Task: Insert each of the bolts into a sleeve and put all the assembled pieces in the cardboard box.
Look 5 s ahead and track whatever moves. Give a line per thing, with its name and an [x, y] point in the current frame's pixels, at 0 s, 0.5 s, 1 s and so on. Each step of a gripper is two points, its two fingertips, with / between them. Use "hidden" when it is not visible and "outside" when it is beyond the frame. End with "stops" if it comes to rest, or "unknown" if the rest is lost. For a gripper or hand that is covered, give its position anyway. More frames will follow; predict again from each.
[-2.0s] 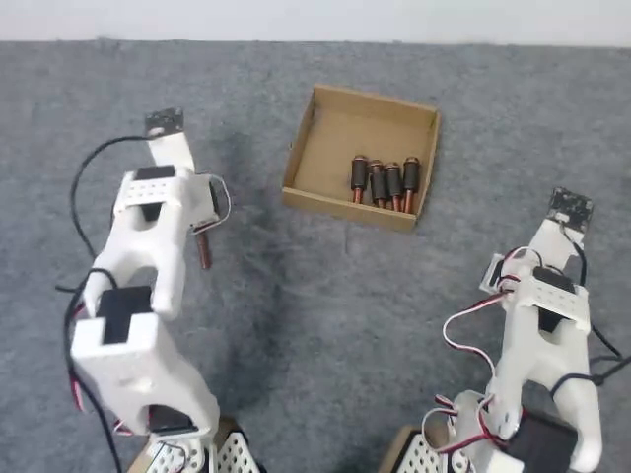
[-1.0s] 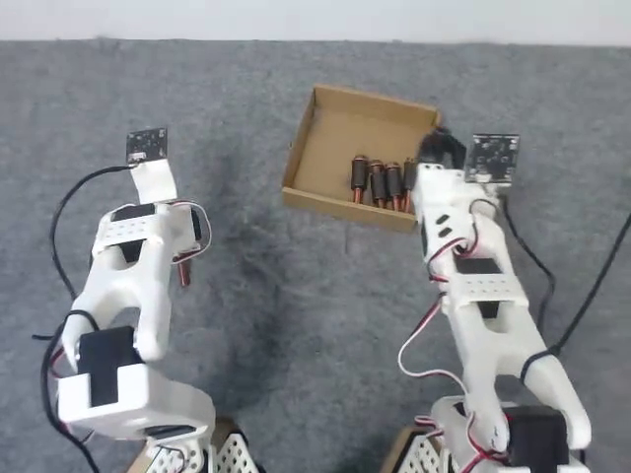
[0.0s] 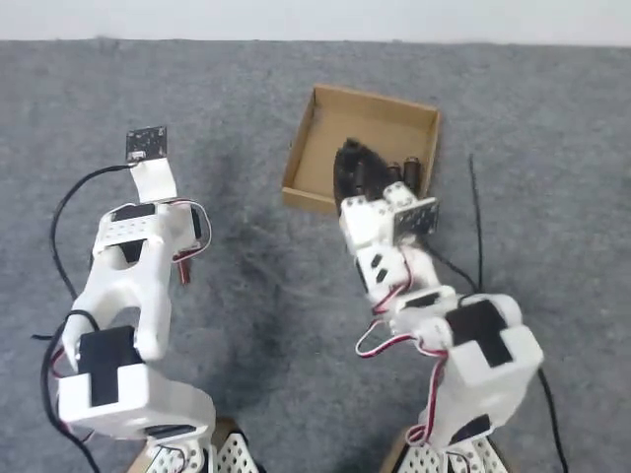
copper bolt: [182, 258] [183, 257] [183, 257] [183, 251] [205, 204] [254, 172] [290, 178] [309, 199] [310, 202] [311, 208] [314, 232]
black sleeve: [351, 153] [335, 221] [324, 242] stops
left gripper: [175, 248]/[188, 246] [176, 247]/[189, 246] [176, 247]/[189, 245] [176, 241]/[189, 239] [198, 193]/[211, 193] [246, 162]/[261, 163] [281, 168]/[299, 170] [301, 191]/[319, 193] [301, 193]/[319, 195] [301, 199]/[320, 201] [306, 221]/[325, 223]
right gripper: [341, 152]/[360, 147] [325, 221]/[345, 213] [314, 241]/[334, 231] stops

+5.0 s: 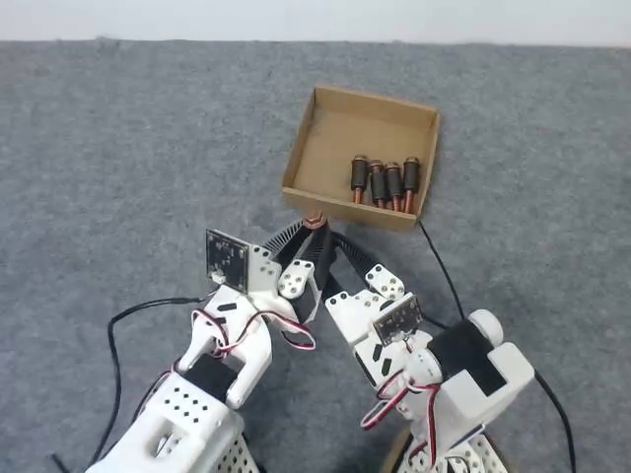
copper bolt: [314, 232] [317, 237] [332, 243] [335, 243] [340, 241] [342, 238] [347, 236] [362, 184] [342, 138] [341, 143] [339, 149]
black sleeve: [323, 245] [323, 245] [332, 245] [335, 245] [340, 242] [342, 239] [347, 236] [362, 184] [341, 137] hidden hidden
left gripper: [306, 221]/[325, 223] [307, 227]/[327, 230] [311, 232]/[341, 238] [320, 244]/[351, 252] [267, 227]/[300, 226] [180, 230]/[213, 222] [170, 270]/[199, 265] [168, 281]/[180, 279] stops
right gripper: [314, 244]/[333, 235] [314, 243]/[333, 234] [323, 240]/[346, 231] [325, 239]/[348, 228] [330, 236]/[353, 226] [331, 235]/[354, 226] [336, 233]/[360, 225] [350, 183]/[376, 176] [328, 137]/[352, 130] [329, 143]/[352, 137] [330, 149]/[351, 144]

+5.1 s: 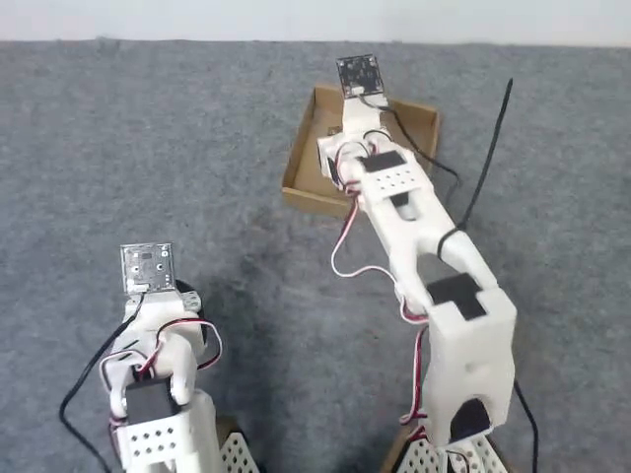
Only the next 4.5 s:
copper bolt: [339, 150] [341, 167] [342, 175] stops
left gripper: [168, 282]/[179, 281] [168, 282]/[179, 281] [168, 282]/[179, 281] [168, 282]/[179, 281] [168, 282]/[179, 281] [168, 282]/[179, 281] [168, 282]/[179, 281] [171, 291]/[183, 290] [175, 305]/[187, 303] [175, 305]/[187, 303]
right gripper: [330, 151]/[351, 146] [331, 167]/[353, 162] [339, 169]/[363, 164] [359, 179]/[382, 175] [390, 216]/[409, 213] [421, 253]/[436, 252] [437, 284]/[450, 283] [433, 308]/[445, 307] [432, 326]/[444, 326] [432, 326]/[444, 326]

